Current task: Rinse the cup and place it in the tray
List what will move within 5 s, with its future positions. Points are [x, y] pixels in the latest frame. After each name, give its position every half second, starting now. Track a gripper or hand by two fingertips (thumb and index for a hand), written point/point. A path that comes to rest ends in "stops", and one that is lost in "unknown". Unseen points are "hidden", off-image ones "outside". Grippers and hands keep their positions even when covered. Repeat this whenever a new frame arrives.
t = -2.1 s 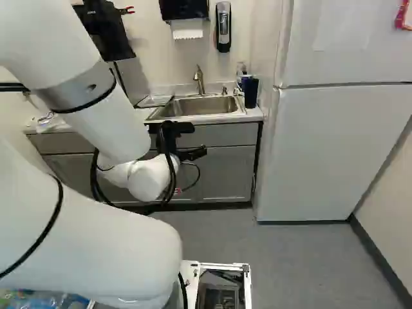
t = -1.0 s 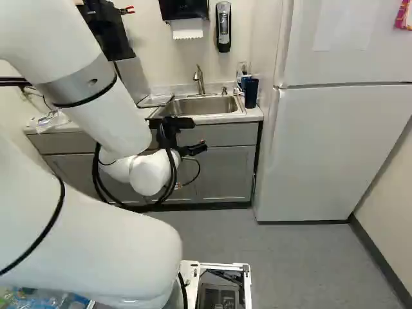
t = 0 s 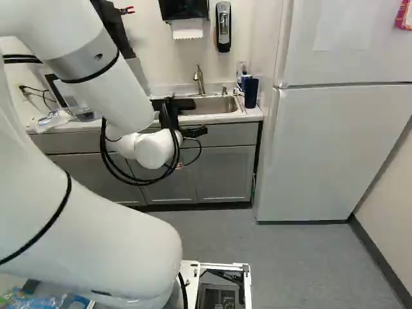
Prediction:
black robot gripper: [168, 129]/[204, 127] [168, 123]/[205, 121] [168, 119]/[205, 117] [168, 116]/[204, 114] [167, 113]/[204, 111] [167, 109]/[204, 107] [167, 105]/[203, 103] [166, 100]/[203, 98] [165, 92]/[203, 91] [164, 85]/[203, 83] [164, 77]/[202, 75]

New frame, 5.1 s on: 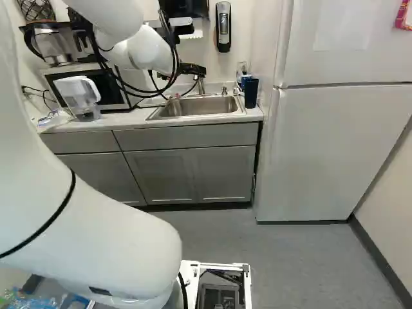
metal faucet handle: hidden [199, 69] [199, 69] [199, 69] [198, 69] [197, 70] [195, 70] [192, 70] [187, 70] [178, 72] [173, 72]
black robot gripper: [164, 76]/[202, 73] [163, 69]/[202, 67] stops

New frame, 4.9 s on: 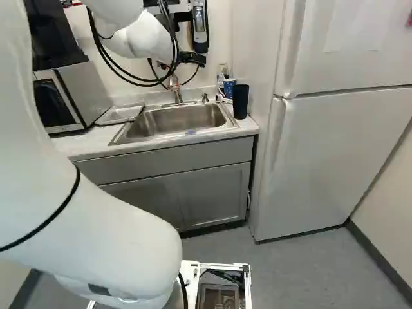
black robot gripper: [164, 66]/[202, 64] [164, 66]/[202, 64] [164, 66]/[202, 64] [164, 66]/[202, 64] [164, 66]/[202, 64] [164, 66]/[202, 64] [165, 66]/[202, 64] [165, 68]/[200, 66] [163, 71]/[196, 68] [162, 73]/[194, 71] [162, 75]/[193, 73]
human hand on the left: outside outside outside outside [411, 180]/[404, 199] [389, 158]/[340, 173] [389, 157]/[333, 171] [397, 168]/[334, 180] [395, 170]/[331, 184] stops
human hand on the right: outside outside outside outside outside [409, 181]/[360, 220] [404, 185]/[349, 220] [409, 201]/[348, 235] [408, 205]/[345, 238] [411, 204]/[347, 241] [411, 205]/[348, 242]

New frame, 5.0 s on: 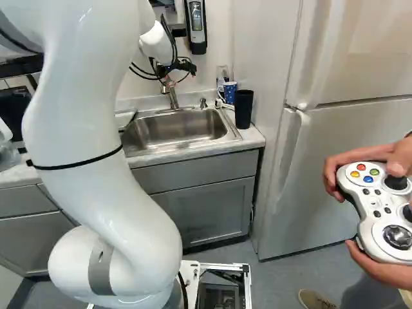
black robot gripper: [162, 75]/[193, 73] [162, 75]/[194, 73] [162, 73]/[194, 71] [162, 71]/[194, 69] [162, 70]/[193, 68] [161, 70]/[192, 67] [158, 71]/[190, 68] [153, 74]/[187, 71] [149, 82]/[186, 79] [149, 90]/[187, 88] [149, 98]/[189, 97]
human hand on the left: [395, 171]/[331, 186] [387, 173]/[330, 188] [381, 173]/[326, 187] [377, 172]/[323, 186] [380, 173]/[325, 188] [384, 175]/[328, 191] [391, 180]/[330, 194] [400, 188]/[332, 198] [402, 190]/[335, 203] [399, 188]/[334, 201] [394, 185]/[332, 199]
human hand on the right: [411, 205]/[348, 242] [411, 206]/[347, 244] [408, 203]/[343, 243] [403, 204]/[340, 241] [405, 209]/[342, 242] [409, 215]/[347, 244] [411, 225]/[350, 250] [411, 239]/[352, 259] [411, 246]/[355, 262] [411, 243]/[353, 259] [411, 238]/[349, 255]

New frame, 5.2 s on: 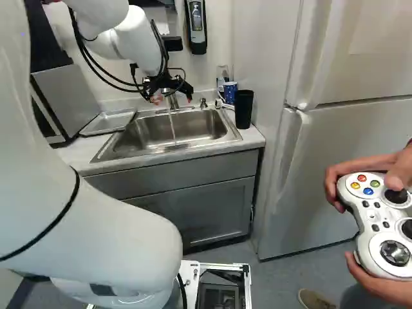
black robot gripper: [149, 101]/[189, 100] [154, 101]/[194, 101] [159, 101]/[199, 101] [164, 100]/[204, 101] [170, 100]/[210, 100] [176, 104]/[215, 105] [187, 108]/[223, 111] [199, 111]/[232, 117] [212, 111]/[246, 119] [220, 110]/[253, 119] [222, 111]/[255, 118]
human hand on the left: [393, 184]/[332, 198] [388, 187]/[332, 197] [383, 190]/[333, 197] [378, 192]/[334, 196] [374, 192]/[333, 194] [368, 190]/[330, 192] [362, 189]/[327, 190] [355, 188]/[324, 188] [355, 190]/[322, 190] [355, 192]/[323, 193] [361, 199]/[327, 197]
human hand on the right: [411, 236]/[348, 254] [409, 233]/[345, 252] [407, 231]/[342, 250] [404, 229]/[339, 248] [401, 229]/[339, 253] [393, 225]/[335, 250] [383, 223]/[332, 248] [373, 221]/[328, 248] [368, 224]/[325, 247] [357, 238]/[323, 242] [353, 258]/[327, 244]

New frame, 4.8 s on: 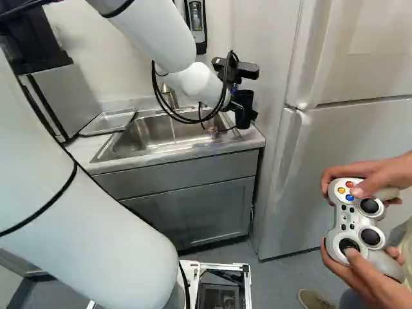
black robot gripper: [222, 110]/[254, 119] [222, 113]/[256, 116] [222, 114]/[256, 114] [223, 114]/[257, 113] [224, 113]/[257, 113] [223, 113]/[257, 113] [222, 111]/[256, 115] [221, 112]/[255, 115] [220, 112]/[255, 115] [221, 114]/[255, 112] [221, 115]/[256, 110]
human hand on the left: [356, 192]/[325, 194] [369, 208]/[330, 201] [368, 209]/[332, 205] [367, 209]/[334, 208] [373, 218]/[335, 212] [377, 228]/[335, 217] [375, 229]/[334, 220] [377, 230]/[336, 221] [378, 231]/[337, 222] [374, 228]/[336, 222] [370, 224]/[334, 221]
human hand on the right: [350, 252]/[324, 241] [358, 266]/[331, 249] [374, 257]/[333, 251] [378, 257]/[335, 254] [380, 265]/[338, 259] [380, 275]/[338, 265] [380, 282]/[337, 270] [375, 288]/[339, 271] [370, 294]/[341, 271] [374, 289]/[340, 271] [380, 281]/[338, 270]

